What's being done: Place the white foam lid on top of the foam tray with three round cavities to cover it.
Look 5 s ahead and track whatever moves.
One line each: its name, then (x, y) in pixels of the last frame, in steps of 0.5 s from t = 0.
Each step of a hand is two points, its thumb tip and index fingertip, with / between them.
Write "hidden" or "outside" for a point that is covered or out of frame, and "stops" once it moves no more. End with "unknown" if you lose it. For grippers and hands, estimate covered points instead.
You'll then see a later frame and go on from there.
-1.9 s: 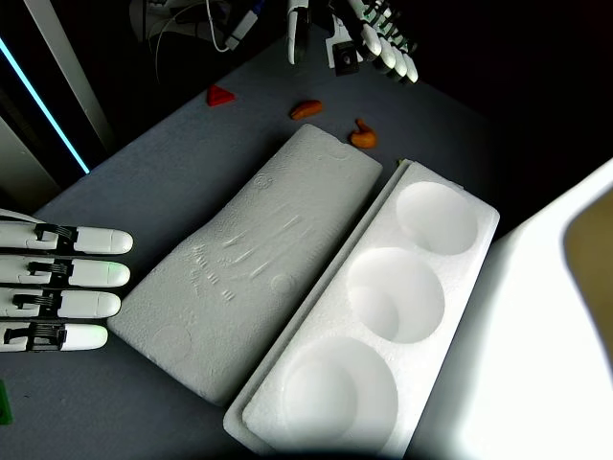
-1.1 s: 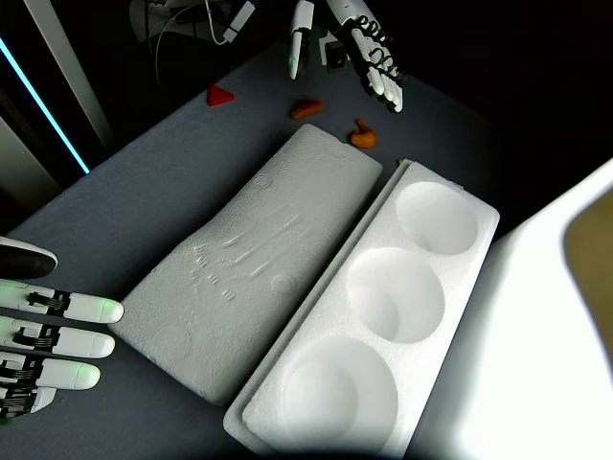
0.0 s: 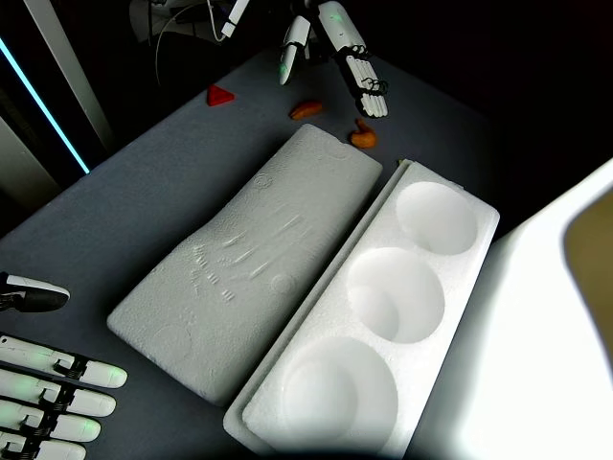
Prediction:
white foam lid: (245, 263) (245, 263) (245, 263) (245, 263) (242, 267) (238, 257) (229, 245) (232, 238) (262, 248) (293, 259) (331, 278)
left robot hand: (70, 297)/(126, 378) (88, 307)/(144, 388) (101, 314)/(156, 390) (113, 315)/(167, 392) (117, 316)/(175, 395) (108, 300)/(164, 385) (85, 279)/(142, 374) (66, 268)/(126, 380) (86, 283)/(150, 417) (112, 303)/(174, 448) (158, 347)/(202, 457)
right robot hand: (283, 83)/(370, 115) (276, 94)/(363, 126) (275, 105)/(359, 135) (274, 118)/(356, 145) (274, 126)/(357, 153) (273, 116)/(360, 143) (271, 96)/(365, 120) (281, 79)/(385, 92) (311, 88)/(427, 86) (339, 100)/(463, 86) (358, 123)/(482, 116)

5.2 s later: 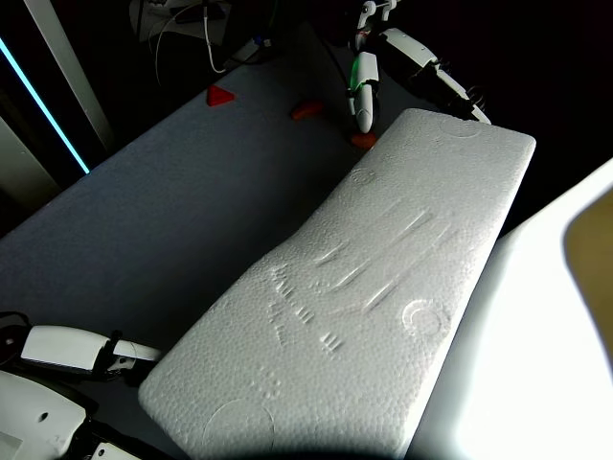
white foam lid: (347, 286) (359, 287) (369, 288) (371, 288) (371, 291) (373, 295) (369, 292) (369, 293) (371, 295) stops
left robot hand: (176, 365)/(213, 458) (196, 369)/(238, 458) (214, 372)/(261, 458) (219, 372)/(269, 458) (222, 369)/(271, 458) (225, 371)/(273, 458) (212, 377)/(261, 458) (193, 377)/(238, 458) (173, 379)/(213, 458) (152, 380)/(187, 458) (139, 342)/(215, 445)
right robot hand: (365, 132)/(489, 127) (373, 133)/(497, 126) (379, 133)/(503, 124) (379, 132)/(501, 126) (376, 140)/(496, 136) (376, 147)/(488, 139) (369, 150)/(466, 132) (366, 144)/(465, 131) (368, 135)/(472, 131) (369, 126)/(479, 130) (371, 116)/(484, 114)

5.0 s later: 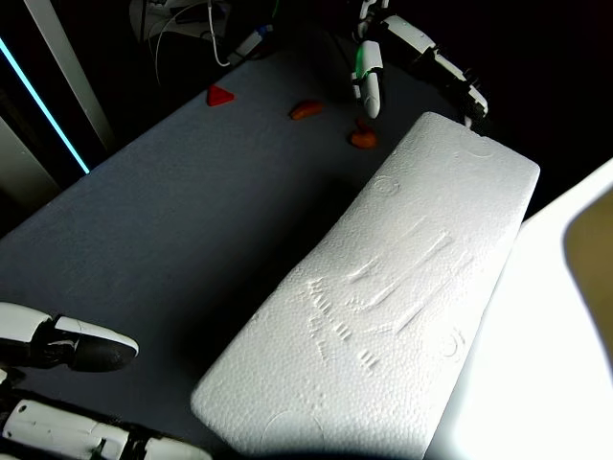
left robot hand: (138, 351)/(212, 458) (147, 286)/(233, 345) (147, 273)/(232, 321) (109, 238)/(193, 274) (102, 252)/(185, 296) (129, 262)/(209, 322) (148, 254)/(229, 325) (151, 270)/(227, 343) (132, 286)/(200, 371) (112, 301)/(172, 399) (103, 330)/(158, 431)
right robot hand: (373, 118)/(484, 116) (362, 100)/(485, 99) (354, 96)/(481, 98) (357, 95)/(483, 93) (360, 97)/(484, 92) (361, 96)/(484, 91) (361, 96)/(483, 91) (360, 96)/(482, 92) (360, 97)/(481, 94) (360, 98)/(481, 96) (361, 101)/(479, 99)

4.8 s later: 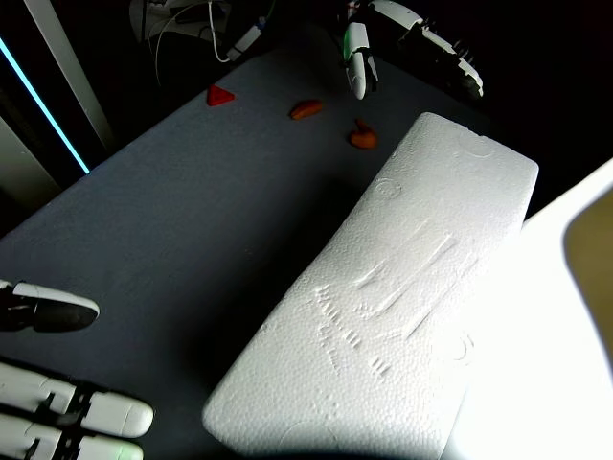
left robot hand: (99, 312)/(153, 419) (113, 371)/(168, 458) (118, 372)/(187, 458) (145, 307)/(215, 407) (171, 297)/(254, 377) (177, 287)/(264, 355) (170, 276)/(255, 339) (159, 267)/(244, 324) (130, 242)/(207, 288) (104, 210)/(178, 238) (93, 194)/(173, 210)
right robot hand: (360, 99)/(480, 97) (362, 106)/(478, 103) (355, 112)/(473, 110) (337, 89)/(482, 87) (322, 107)/(443, 113) (315, 112)/(426, 120) (314, 109)/(423, 117) (320, 107)/(428, 112) (315, 88)/(428, 75) (295, 65)/(404, 43) (271, 56)/(364, 50)

